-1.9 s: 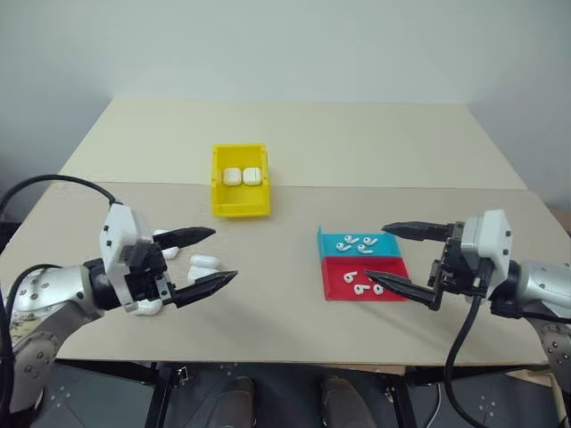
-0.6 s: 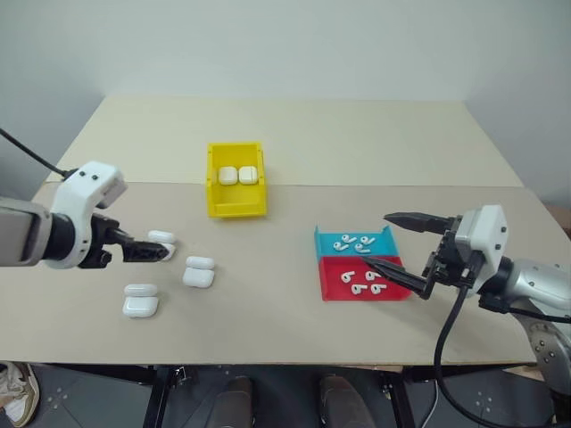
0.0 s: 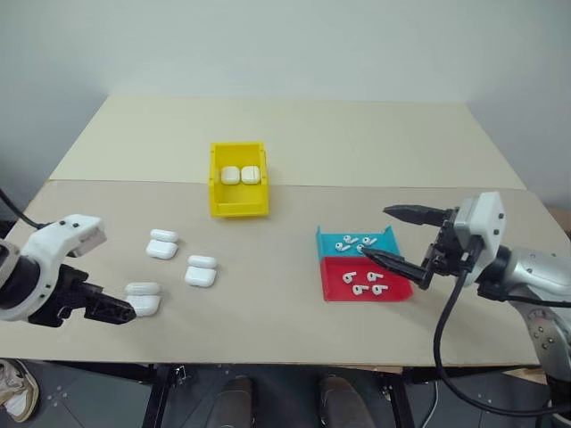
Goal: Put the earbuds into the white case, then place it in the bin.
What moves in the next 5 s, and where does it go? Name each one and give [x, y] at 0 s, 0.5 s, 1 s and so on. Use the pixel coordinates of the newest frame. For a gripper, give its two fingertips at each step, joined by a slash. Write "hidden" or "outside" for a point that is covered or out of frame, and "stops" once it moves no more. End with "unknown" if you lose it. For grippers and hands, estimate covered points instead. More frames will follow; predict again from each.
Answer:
white earbud charging case: [142, 300] [142, 300] [142, 300] [142, 300] [148, 298] [124, 238] [189, 137] [265, 156] [283, 189] [283, 212] [285, 220]
left gripper: [131, 310]/[136, 315] [134, 307]/[164, 313] [130, 301]/[168, 301] [129, 303]/[167, 302] [132, 302]/[169, 300] [110, 243]/[150, 244] [181, 143]/[215, 149] [257, 152]/[284, 184] [274, 183]/[298, 222] [275, 203]/[300, 243] [277, 210]/[302, 251]
right gripper: [383, 210]/[360, 250] [376, 209]/[357, 249] [376, 209]/[357, 249] [377, 210]/[358, 250] [377, 212]/[357, 250] [377, 207]/[355, 245] [387, 188]/[359, 224] [385, 194]/[362, 232] [362, 242]/[358, 266] [359, 264]/[359, 284] [357, 276]/[359, 292]

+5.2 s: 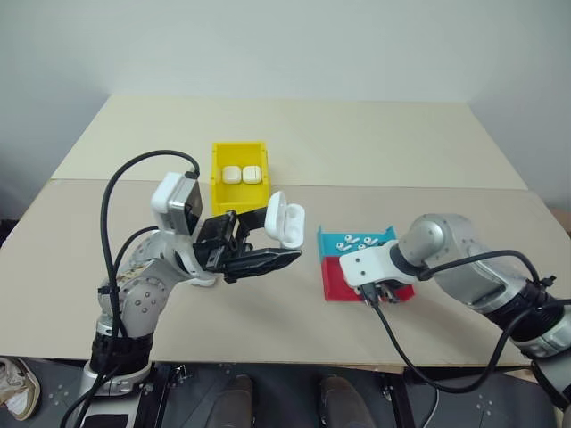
white earbud charging case: [285, 221] [291, 220] [297, 217] [315, 209] [317, 209] [316, 211] [316, 210] [316, 209] [315, 209] [313, 207] [310, 203]
white earbud: hidden hidden [355, 275] [371, 172] [360, 148] [335, 177] [331, 181] [327, 185] [323, 195] [320, 197] [317, 193]
left gripper: [277, 210]/[302, 252] [282, 208]/[307, 253] [288, 205]/[314, 253] [309, 198]/[331, 243] [312, 200]/[336, 240] [311, 202]/[335, 243] [311, 201]/[335, 241] [311, 200]/[335, 240] [310, 201]/[334, 241] [308, 199]/[332, 239] [304, 195]/[330, 234]
right gripper: [357, 279]/[359, 293] [354, 277]/[355, 289] [352, 271]/[351, 282] [369, 164]/[362, 177] [360, 137]/[352, 148] [334, 166]/[327, 179] [329, 170]/[323, 183] [325, 174]/[318, 187] [324, 175]/[317, 200] [332, 187]/[327, 215] [343, 208]/[342, 230]

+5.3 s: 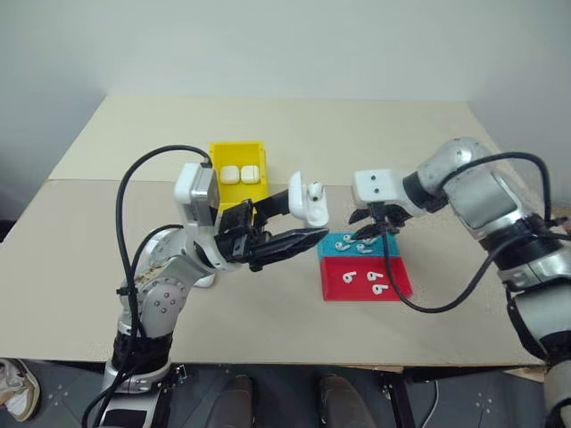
white earbud charging case: [308, 201] [307, 199] [307, 199] [307, 200] [307, 200] [306, 201] [305, 202] [308, 197] [311, 192] [319, 189] [320, 191]
white earbud: [315, 191] [313, 189] [313, 189] [312, 190] [312, 190] [311, 191] [310, 192] [313, 188] [317, 183] [325, 181] [325, 183]
white earbud: [364, 249] [364, 249] [364, 249] [364, 249] [364, 249] [364, 249] [364, 249] [364, 221] [364, 187] [350, 181] [338, 187]
left gripper: [302, 193]/[329, 231] [302, 191]/[328, 229] [301, 191]/[328, 229] [301, 192]/[328, 229] [300, 192]/[328, 229] [300, 193]/[327, 230] [299, 193]/[327, 230] [302, 189]/[329, 226] [305, 184]/[330, 220] [312, 181]/[337, 218] [314, 183]/[339, 220]
right gripper: [349, 221]/[351, 238] [357, 231]/[359, 247] [358, 235]/[360, 250] [356, 238]/[359, 251] [357, 240]/[359, 251] [358, 241]/[360, 251] [359, 243]/[360, 251] [362, 213]/[360, 223] [365, 177]/[358, 189] [351, 170]/[344, 184] [338, 178]/[330, 191]

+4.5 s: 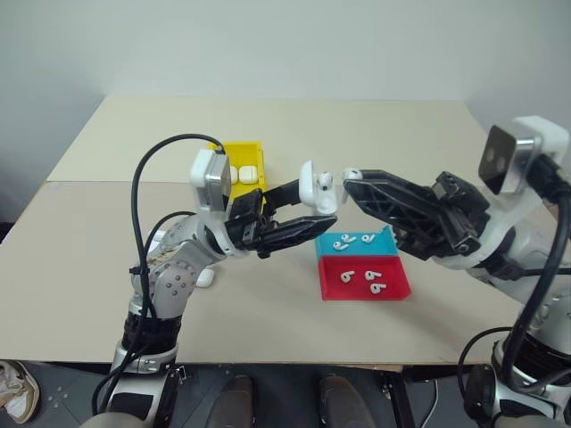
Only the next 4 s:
white earbud charging case: [319, 189] [320, 191] [322, 194] [323, 197] [302, 173] [276, 142] [249, 136] [251, 185] [249, 189]
white earbud: [350, 181] [338, 187] [332, 198] [331, 205] hidden hidden hidden hidden hidden
left gripper: [312, 181]/[337, 218] [314, 183]/[339, 220] [316, 187]/[340, 221] [317, 188]/[340, 222] [293, 166]/[320, 190] [263, 138]/[295, 150] [233, 136]/[265, 136] [219, 142]/[265, 139] [207, 142]/[244, 162]
right gripper: [351, 170]/[344, 184] [338, 178]/[330, 191] [338, 181]/[333, 193] [353, 171]/[351, 177] [349, 178]/[347, 182] [340, 189]/[338, 193] [326, 193]/[324, 196] [326, 192]/[324, 194] [337, 206]/[335, 210]

